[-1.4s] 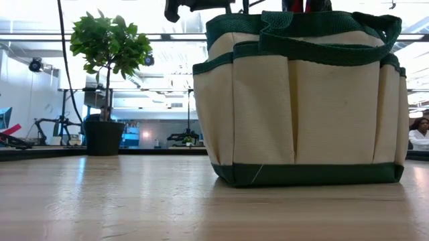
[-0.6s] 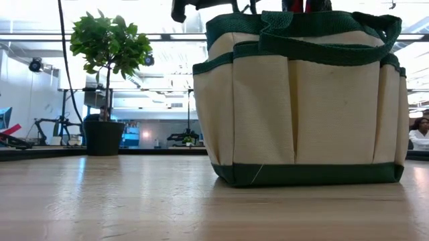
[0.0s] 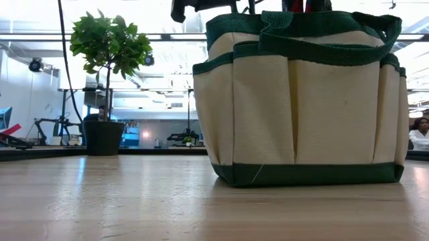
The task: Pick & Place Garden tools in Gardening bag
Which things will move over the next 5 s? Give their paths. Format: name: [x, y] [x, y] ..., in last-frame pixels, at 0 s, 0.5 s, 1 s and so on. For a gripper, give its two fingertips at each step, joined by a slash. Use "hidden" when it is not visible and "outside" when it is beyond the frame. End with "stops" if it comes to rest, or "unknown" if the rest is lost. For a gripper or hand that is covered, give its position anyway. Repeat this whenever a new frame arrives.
green-handled pruning shears: hidden hidden hidden hidden [322, 3] [325, 3] [309, 2] [322, 3] [332, 5] [333, 4] [348, 8]
red and black garden tool: [303, 44] [303, 44] [303, 44] [303, 44] [300, 46] [297, 48] [290, 51] [292, 50] stops
robot's left gripper: [234, 1]/outside [213, 16]/[229, 2] [208, 12]/outside [206, 10]/outside [205, 11]/outside [205, 10]/outside [205, 10]/outside [205, 10]/outside [205, 10]/outside [205, 11]/outside [203, 15]/outside
robot's right gripper: outside outside outside outside outside outside outside outside/[327, 4] outside outside outside

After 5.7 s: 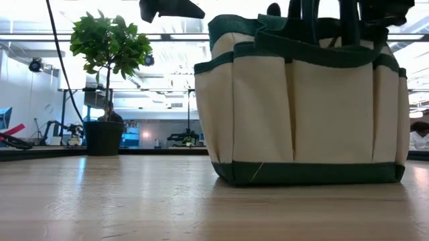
beige and green gardening bag: [302, 101] [304, 100] [307, 100] [309, 99] [309, 98] stops
green-handled pruning shears: [328, 4] [333, 27] [332, 55] [336, 52] [345, 43] [359, 42] [362, 42] [363, 42] stops
robot's left gripper: [204, 14]/outside [204, 14]/outside [204, 14]/outside [204, 15]/outside [205, 15]/outside [204, 13]/outside [187, 7]/[187, 7] [148, 11]/[148, 11] [128, 50]/[128, 50] [124, 88]/[124, 88] [116, 114]/[116, 114]
robot's right gripper: outside [337, 21]/[333, 24] [343, 50]/[340, 53] [350, 38]/[335, 50] outside/[327, 13] outside outside outside [337, 35]/[337, 35] [339, 60]/[339, 60] [335, 63]/[335, 63]

